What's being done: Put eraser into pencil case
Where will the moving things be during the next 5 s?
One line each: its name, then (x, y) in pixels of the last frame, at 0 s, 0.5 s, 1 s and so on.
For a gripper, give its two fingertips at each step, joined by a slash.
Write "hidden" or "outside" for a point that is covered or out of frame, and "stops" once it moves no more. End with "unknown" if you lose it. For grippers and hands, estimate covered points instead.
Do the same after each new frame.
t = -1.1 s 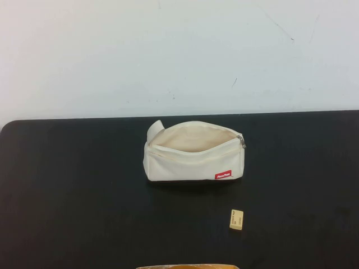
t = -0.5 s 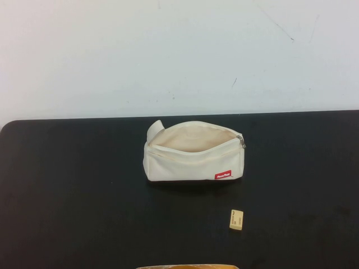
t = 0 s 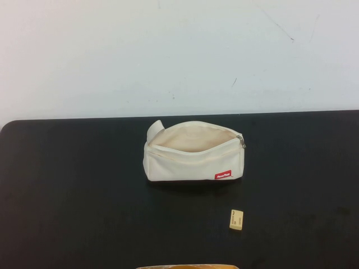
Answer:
small yellow eraser: (236, 220) (236, 220) (236, 220) (236, 220) (236, 220) (236, 220) (236, 220) (236, 220) hidden (252, 208) hidden
robot's right gripper: outside outside outside outside (346, 206)/(346, 206) (234, 218)/(234, 218) (239, 223)/(260, 204) (223, 221)/(250, 209) (242, 225)/(251, 220) (237, 189)/(246, 183) (199, 143)/(216, 130)

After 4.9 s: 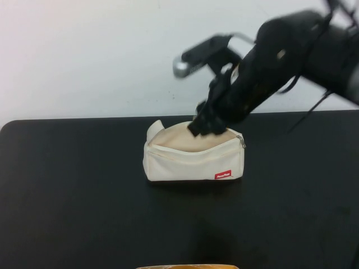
robot's right gripper: (201, 131)/(212, 123) (215, 120)/(226, 112) (305, 62)/(306, 62) outside outside outside outside outside outside outside outside

